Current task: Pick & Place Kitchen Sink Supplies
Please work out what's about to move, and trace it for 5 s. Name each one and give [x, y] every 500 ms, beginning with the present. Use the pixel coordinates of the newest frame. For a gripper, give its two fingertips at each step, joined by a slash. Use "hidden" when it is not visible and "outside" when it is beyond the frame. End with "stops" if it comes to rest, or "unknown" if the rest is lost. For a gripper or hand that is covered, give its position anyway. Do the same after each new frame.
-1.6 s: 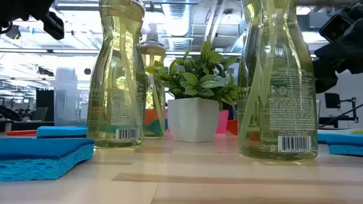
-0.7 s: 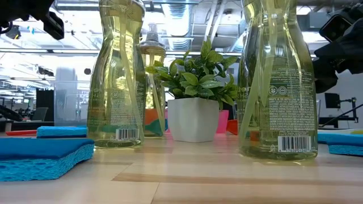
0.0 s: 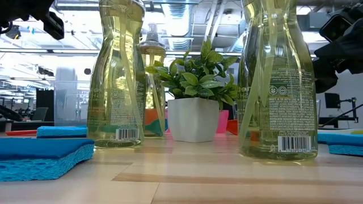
left gripper: [62, 35]/[58, 40] [62, 35]/[58, 40] [62, 35]/[58, 40] [63, 31]/[58, 35] [64, 25]/[59, 29] [60, 18]/[56, 22] [32, 8]/[27, 11] outside outside outside outside
right gripper: [315, 53]/[313, 92] [315, 53]/[313, 92] [315, 53]/[313, 92] [315, 53]/[313, 92] [315, 53]/[313, 92] [315, 53]/[313, 92] [309, 46]/[310, 87] [301, 33]/[306, 72] [295, 18]/[301, 52] [288, 2]/[296, 32] [286, 1]/[295, 23]

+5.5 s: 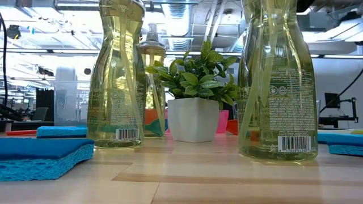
right gripper: [284, 0]/[294, 14] outside outside [289, 5]/[308, 17] [286, 12]/[310, 24] [282, 15]/[308, 27] [272, 23]/[298, 34] [264, 26]/[293, 37] [258, 28]/[288, 38] [255, 29]/[280, 37] [252, 30]/[271, 36]

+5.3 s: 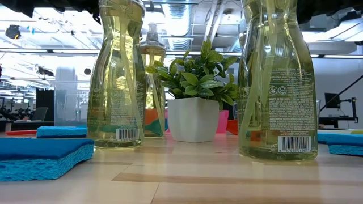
right gripper: [251, 31]/[267, 35] [251, 31]/[263, 34] [251, 30]/[261, 34] [251, 28]/[261, 31] [251, 19]/[261, 22] outside outside outside outside outside outside

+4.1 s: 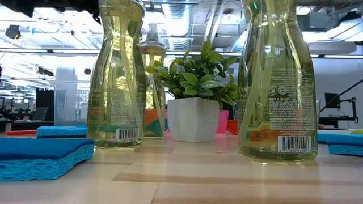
right gripper: outside outside outside [255, 11]/[265, 14] [252, 25]/[263, 28] [251, 40]/[261, 42] [250, 51]/[260, 53] [250, 56]/[260, 59] [250, 58]/[260, 60] [251, 60]/[261, 62] [251, 62]/[262, 65]

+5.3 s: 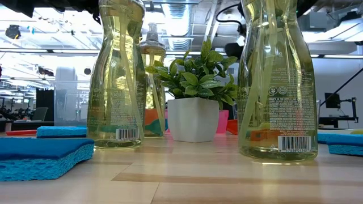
right gripper: [252, 63]/[262, 66] [251, 67]/[261, 69] [250, 71]/[261, 73] [247, 71]/[262, 73] [243, 71]/[268, 73] [248, 67]/[276, 70] [251, 66]/[279, 69] [251, 67]/[280, 69] [255, 61]/[284, 64] [261, 53]/[290, 56] [266, 43]/[295, 48]

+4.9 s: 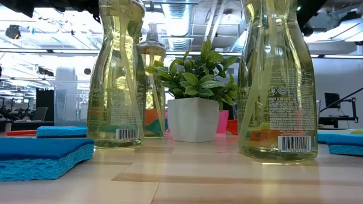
large clear yellow soap bottle: [277, 79] [277, 79] [277, 79] [277, 79] [277, 79] [276, 79] [272, 80] [267, 81] stops
left gripper: [107, 20]/[101, 24] [106, 19]/[101, 23] [106, 18]/[100, 22] [106, 9]/[100, 13] [105, 4]/[100, 8] stops
right gripper: [265, 45]/[295, 50] [266, 34]/[296, 40] [267, 23]/[297, 29] [261, 10]/[295, 15] [258, 3]/[294, 7] [257, 3]/[290, 6] [255, 1]/[284, 3] outside outside outside outside

